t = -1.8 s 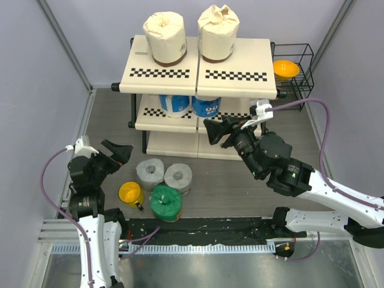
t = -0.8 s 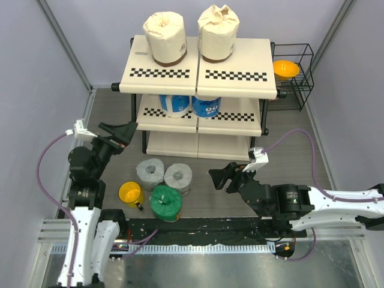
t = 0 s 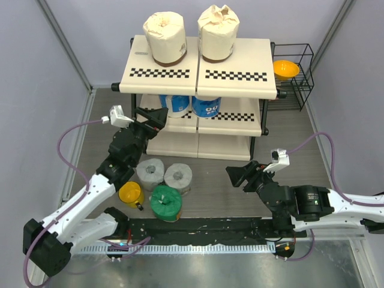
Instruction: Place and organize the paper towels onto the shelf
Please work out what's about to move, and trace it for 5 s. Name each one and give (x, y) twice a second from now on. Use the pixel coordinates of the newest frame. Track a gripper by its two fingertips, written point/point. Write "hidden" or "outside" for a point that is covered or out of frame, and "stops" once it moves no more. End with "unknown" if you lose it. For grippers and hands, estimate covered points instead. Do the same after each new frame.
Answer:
cream three-tier shelf: (198, 97) (198, 97) (198, 97) (198, 97) (198, 97) (198, 97) (198, 97) (198, 97) (196, 100) (188, 109) (188, 109)
cream wrapped paper roll: (166, 39) (166, 39) (166, 39) (166, 39) (166, 39) (166, 39) (166, 39) (165, 39) (161, 44) (151, 53) (151, 53)
cream wrapped paper roll: (218, 34) (218, 34) (218, 34) (218, 34) (218, 34) (218, 34) (218, 34) (218, 34) (214, 37) (205, 46) (205, 46)
blue and white wrapped paper roll: (174, 100) (174, 100) (174, 100) (174, 100) (174, 100) (177, 100) (182, 100) (184, 100) (181, 104) (174, 114) (174, 114)
blue cartoon-print paper roll: (206, 101) (206, 101) (206, 101) (206, 101) (206, 101) (207, 101) (213, 101) (214, 102) (212, 105) (206, 114) (206, 114)
robot's left gripper: (153, 118)/(165, 107) (150, 109)/(158, 97) (152, 106)/(159, 93) (154, 98)/(160, 83) (152, 91)/(158, 77) (162, 90)/(169, 77) (167, 91)/(174, 78) (168, 92)/(174, 79) (152, 104)/(161, 90) (144, 122)/(155, 110) (154, 119)/(163, 108)
robot's right gripper: (227, 168)/(240, 169) (230, 167)/(243, 169) (232, 166)/(245, 168) (236, 162)/(250, 164) (240, 161)/(254, 164) (242, 161)/(256, 164) (244, 161)/(257, 165) (244, 161)/(257, 165) (245, 161)/(258, 165) (251, 155)/(264, 158) (255, 155)/(268, 158)

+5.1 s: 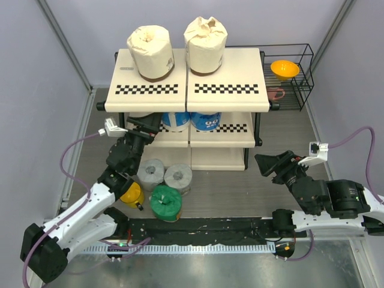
robot's left gripper: (153, 120)/(160, 110) (142, 129)/(145, 119) (124, 135)/(123, 126) (141, 90)/(148, 83) (148, 42)/(162, 35) (144, 24)/(157, 19) (101, 12)/(106, 3) (110, 11)/(109, 2) (123, 15)/(122, 7) (128, 25)/(131, 17) (141, 32)/(145, 25)
robot's right gripper: (256, 155)/(268, 158) (256, 155)/(268, 158) (266, 147)/(278, 151) (261, 114)/(280, 118) (272, 68)/(301, 73) (230, 44)/(262, 45) (272, 2)/(298, 8) (246, 1)/(252, 10) (229, 4)/(232, 12) (209, 16)/(213, 23) (204, 29)/(210, 35)

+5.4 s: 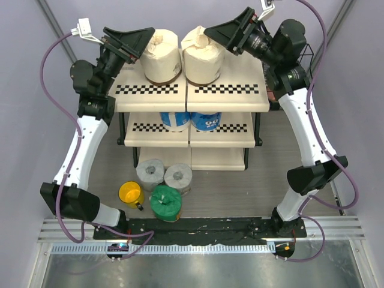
cream three-tier shelf: (188, 109) (188, 109) (188, 109) (188, 109) (188, 109) (188, 109) (188, 109) (186, 107) (187, 105) (189, 103) (190, 100)
cream wrapped paper roll: (160, 57) (164, 60) (163, 60) (163, 61) (163, 61) (163, 61) (163, 61) (161, 59) (162, 56) (164, 53) (165, 50)
cream wrapped paper roll: (203, 56) (205, 57) (206, 57) (206, 58) (206, 58) (206, 58) (206, 58) (204, 56) (206, 53) (207, 51) (208, 47)
blue and white wrapped paper roll: (175, 113) (175, 113) (175, 113) (175, 113) (175, 113) (175, 113) (175, 113) (173, 112) (174, 109) (175, 106) (175, 103)
blue cartoon-print paper roll: (206, 114) (206, 114) (206, 114) (206, 114) (206, 114) (206, 114) (206, 114) (205, 113) (206, 111) (207, 108) (208, 104)
robot's left gripper: (147, 34)/(153, 28) (153, 37)/(159, 32) (137, 39)/(143, 31) (96, 48)/(99, 37) (105, 111)/(117, 104) (121, 158)/(135, 150) (128, 172)/(142, 161) (127, 172)/(142, 161) (129, 162)/(144, 151) (135, 145)/(149, 133) (136, 140)/(150, 129)
robot's right gripper: (205, 32)/(212, 37) (204, 35)/(212, 41) (223, 27)/(232, 33) (261, 25)/(273, 33) (275, 93)/(290, 93) (249, 139)/(262, 142) (239, 142)/(251, 146) (206, 160)/(221, 159) (212, 155)/(229, 157) (215, 144)/(233, 148) (221, 136)/(238, 142)

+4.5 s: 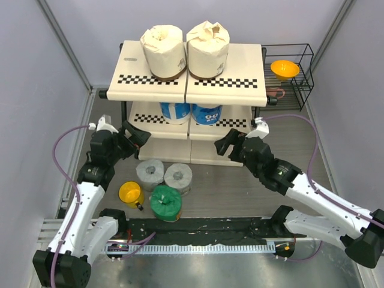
robot's left gripper: (135, 144)/(149, 133) (137, 140)/(150, 129) (131, 140)/(146, 130) (129, 164)/(144, 153) (130, 166)/(145, 154) (134, 171)/(147, 161) (135, 174)/(147, 165) (135, 174)/(146, 166) (139, 172)/(148, 166) (141, 174)/(151, 167) (143, 174)/(152, 169)
robot's right gripper: (217, 142)/(234, 147) (221, 136)/(238, 141) (225, 137)/(242, 142) (199, 167)/(217, 168) (187, 171)/(205, 172) (181, 170)/(199, 171) (176, 169)/(194, 170) (176, 170)/(193, 171) (178, 172)/(195, 173) (181, 173)/(197, 175) (184, 174)/(195, 175)

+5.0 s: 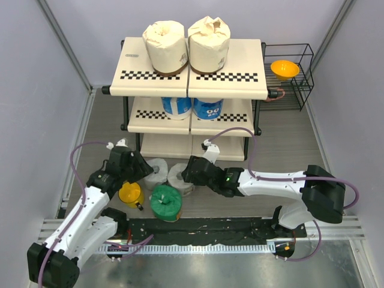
grey wrapped paper roll: (155, 173) (157, 172) (161, 169) (167, 155) (174, 149) (176, 142) (176, 137) (176, 136) (175, 139) stops
grey wrapped paper roll: (181, 179) (184, 179) (194, 174) (205, 163) (214, 151) (212, 146) (209, 143) (208, 143) (209, 143) (208, 143) (206, 137)
robot's left gripper: (143, 174)/(152, 169) (146, 172)/(153, 168) (148, 169)/(155, 165) (153, 157)/(158, 153) (160, 149)/(165, 146) (163, 142)/(168, 139) (164, 137)/(169, 134) (165, 136)/(169, 134) (163, 141)/(168, 139) (163, 143)/(168, 140) (163, 146)/(170, 141)
robot's right gripper: (184, 174)/(196, 175) (189, 175)/(197, 176) (200, 171)/(207, 172) (212, 161)/(219, 163) (221, 151)/(228, 154) (218, 145)/(224, 148) (213, 143)/(219, 146) (212, 144)/(218, 146) (212, 144)/(219, 146) (212, 144)/(218, 146) (208, 140)/(218, 145)

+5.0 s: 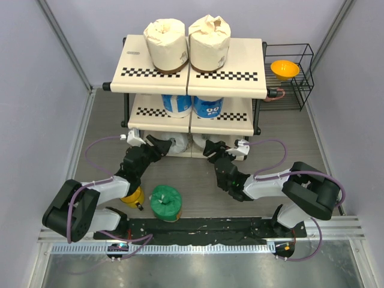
grey wrapped paper roll: (176, 140) (178, 136) (180, 131) stops
green wrapped paper roll: (166, 203) (166, 203) (166, 203) (166, 203) (166, 203) (166, 203) (167, 204) (167, 204) (185, 167) (206, 114) (249, 49)
robot's left gripper: (163, 145)/(170, 141) (163, 146)/(171, 141) (166, 140)/(173, 134) (166, 137)/(173, 132) (150, 149)/(162, 143) (139, 159)/(154, 152) (139, 161)/(154, 153) (137, 161)/(153, 153) (128, 159)/(144, 150) stops
robot's right gripper: (208, 140)/(218, 145) (207, 139)/(218, 144) (209, 141)/(220, 145) (212, 142)/(222, 147) (199, 155)/(213, 157) (171, 190)/(189, 185) (166, 199)/(183, 194) (170, 198)/(178, 196) (196, 159)/(205, 157) (216, 108)/(228, 107) (262, 46)/(275, 50)

